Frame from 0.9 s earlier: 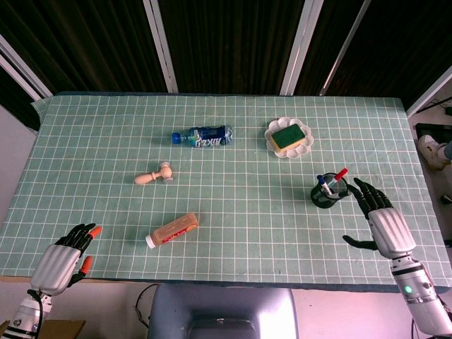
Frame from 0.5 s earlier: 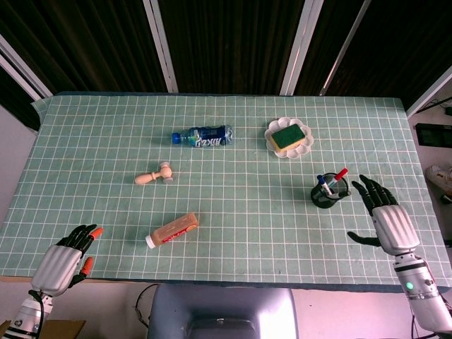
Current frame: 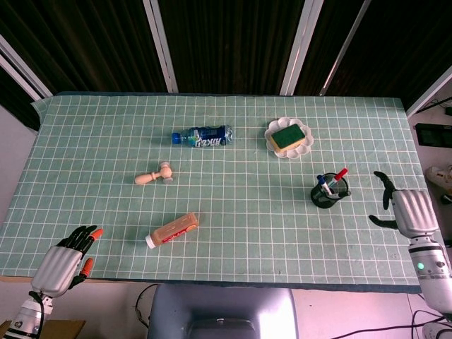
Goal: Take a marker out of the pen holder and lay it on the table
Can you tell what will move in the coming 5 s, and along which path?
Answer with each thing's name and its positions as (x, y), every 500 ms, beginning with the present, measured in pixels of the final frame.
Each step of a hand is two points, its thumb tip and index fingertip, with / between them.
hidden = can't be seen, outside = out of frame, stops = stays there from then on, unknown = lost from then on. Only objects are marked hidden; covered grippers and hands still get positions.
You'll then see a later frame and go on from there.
white marker with black cap: (335, 196) (335, 196) (335, 196) (335, 196) (336, 196) (336, 196) (338, 196) (338, 190) (320, 185) hidden hidden
right robot hand: (369, 216)/(374, 172) (359, 204)/(362, 180) (348, 200)/(349, 182) (342, 197)/(344, 183) (342, 197)/(344, 186) (343, 197)/(345, 189) (343, 196)/(345, 191) (345, 191)/(347, 186) (321, 189)/(319, 182) (287, 184)/(286, 175) (279, 187)/(274, 165)

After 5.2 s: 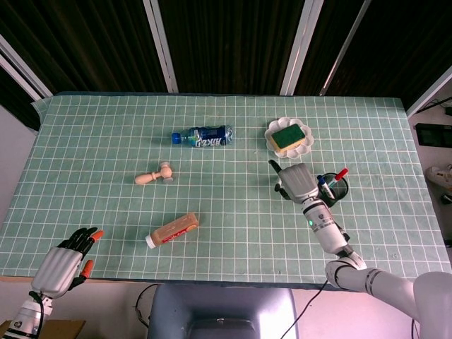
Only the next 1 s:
right robot hand: (276, 188)/(270, 161) (297, 196)/(295, 150) (345, 239)/(359, 190)

